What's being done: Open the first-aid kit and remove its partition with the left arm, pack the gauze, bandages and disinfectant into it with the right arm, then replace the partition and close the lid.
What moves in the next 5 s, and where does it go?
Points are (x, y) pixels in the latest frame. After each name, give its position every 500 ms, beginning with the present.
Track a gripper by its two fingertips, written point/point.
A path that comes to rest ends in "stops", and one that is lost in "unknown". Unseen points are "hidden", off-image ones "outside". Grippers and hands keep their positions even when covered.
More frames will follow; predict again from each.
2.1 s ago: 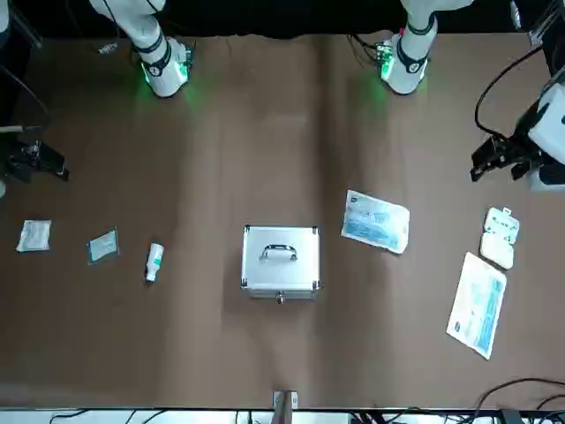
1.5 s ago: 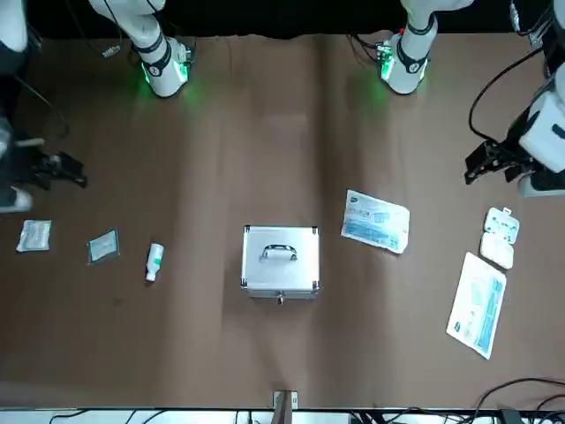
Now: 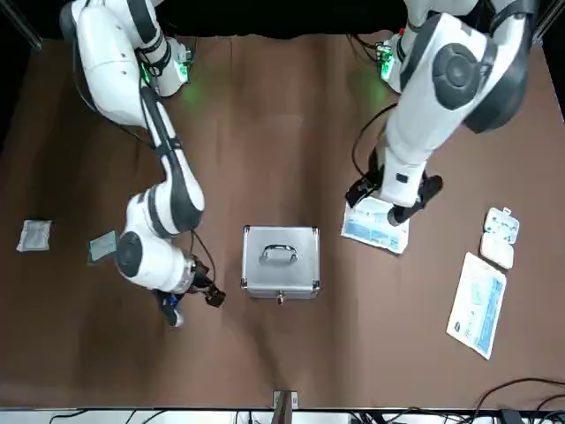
left gripper: (225, 295)/(217, 288) (238, 305)/(230, 283) (246, 302)/(239, 277) (248, 298)/(241, 275) stops
right gripper: (347, 200)/(351, 208) (317, 219)/(322, 226) (301, 236)/(308, 241) (293, 249)/(301, 252) (286, 259)/(294, 261) (280, 263)/(289, 265) (278, 265)/(287, 266) (278, 263)/(286, 265) (277, 261)/(286, 263) (278, 257)/(286, 259) (280, 255)/(286, 257)

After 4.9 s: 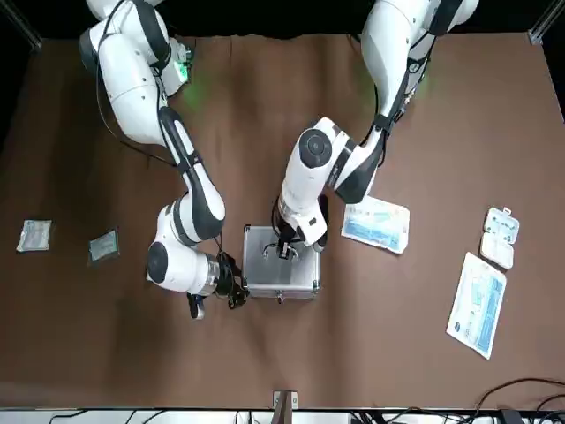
silver first-aid case with hinged lid: (281, 262) (281, 262) (281, 261) (280, 260) (280, 259) (280, 257) (280, 255) (280, 254) (280, 253) (280, 249) (281, 244)
right gripper: (280, 255)/(286, 257) (281, 254)/(286, 255) (280, 252)/(286, 254) (280, 247)/(285, 248) (280, 239)/(285, 241) (280, 230)/(285, 232) (278, 222)/(283, 223) (276, 216)/(281, 218) (274, 210)/(279, 212) (271, 199)/(277, 201) (269, 188)/(277, 190)

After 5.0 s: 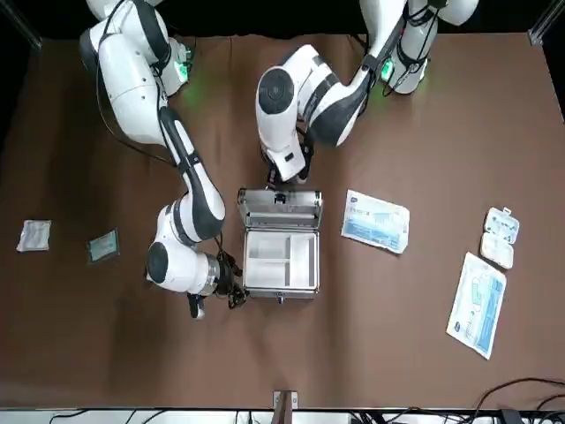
left gripper: (250, 294)/(244, 273) (250, 294)/(244, 273) (250, 294)/(244, 273) (247, 297)/(242, 274) (234, 298)/(229, 273) (202, 291)/(196, 264) (140, 279)/(127, 257) (103, 261)/(97, 250) (103, 256)/(102, 250) (123, 259)/(122, 253) (147, 262)/(146, 257)
right gripper: (269, 188)/(277, 190) (270, 169)/(279, 171) (282, 173)/(291, 176) (295, 185)/(303, 189) (294, 208)/(301, 213) (291, 233)/(297, 239) (288, 245)/(293, 251) (286, 249)/(291, 255) (282, 251)/(288, 257) (280, 252)/(286, 257) (278, 252)/(285, 257)

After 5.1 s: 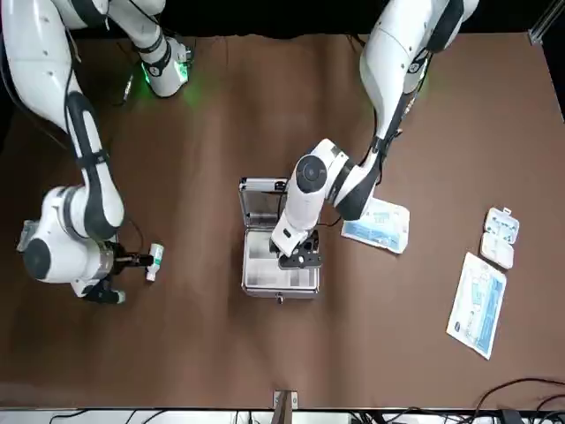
left gripper: (154, 263)/(153, 258) (158, 264)/(157, 259) (161, 265)/(161, 259) stops

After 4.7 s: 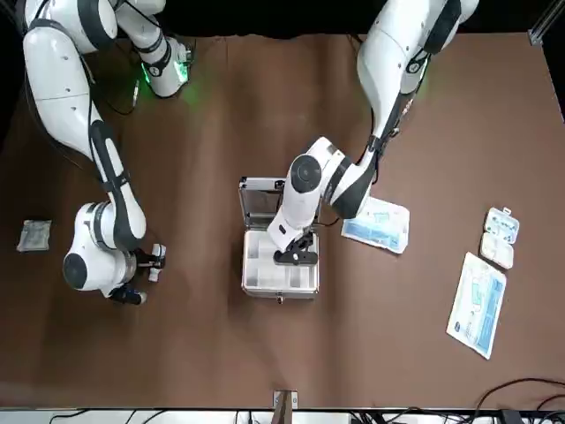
white partition tray: (280, 261) (278, 257) (295, 261) (345, 279) (396, 296) (399, 309) (394, 321) (392, 320) (390, 318) stops
small white disinfectant bottle: (157, 262) (159, 264) (175, 264) (208, 260) (241, 256) (255, 262) (267, 269) stops
left gripper: (164, 264)/(165, 259) (166, 266)/(167, 261) (184, 267)/(185, 261) (216, 261)/(218, 256) (248, 255)/(251, 250) (258, 259)/(260, 253) (264, 264)/(266, 257) (237, 268)/(240, 260) (206, 272)/(209, 264) (173, 275)/(176, 267) (122, 272)/(124, 264)
right gripper: (279, 252)/(282, 254) (277, 244)/(281, 246) (294, 246)/(298, 248) (347, 263)/(350, 265) (399, 280)/(403, 281) (402, 293)/(405, 295) (397, 307)/(401, 308) (395, 308)/(400, 310) (394, 307)/(399, 311) (394, 305)/(400, 310) (418, 277)/(422, 284)

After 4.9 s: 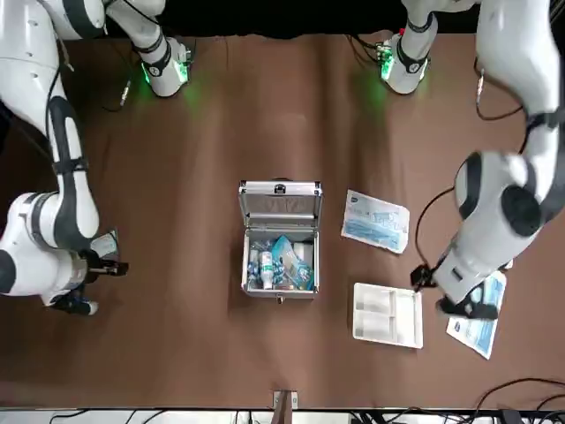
small clear bandage packet: (103, 246) (103, 246) (103, 246) (104, 246) (119, 249) (138, 253) (156, 257) (202, 257) (253, 256) (270, 262) (272, 260)
left gripper: (125, 272)/(128, 265) (99, 269)/(97, 261) (96, 255)/(93, 246) (97, 247)/(96, 243) (112, 247)/(111, 243) (130, 248)/(129, 244) (148, 250)/(148, 245) (194, 247)/(194, 243) (246, 243)/(246, 239) (265, 249)/(266, 243) (268, 256)/(272, 249)
right gripper: (413, 284)/(418, 291) (446, 229)/(448, 237) (445, 212)/(448, 220) (443, 210)/(446, 218) (446, 209)/(448, 217) (449, 209)/(452, 217) (452, 209)/(455, 216) stops

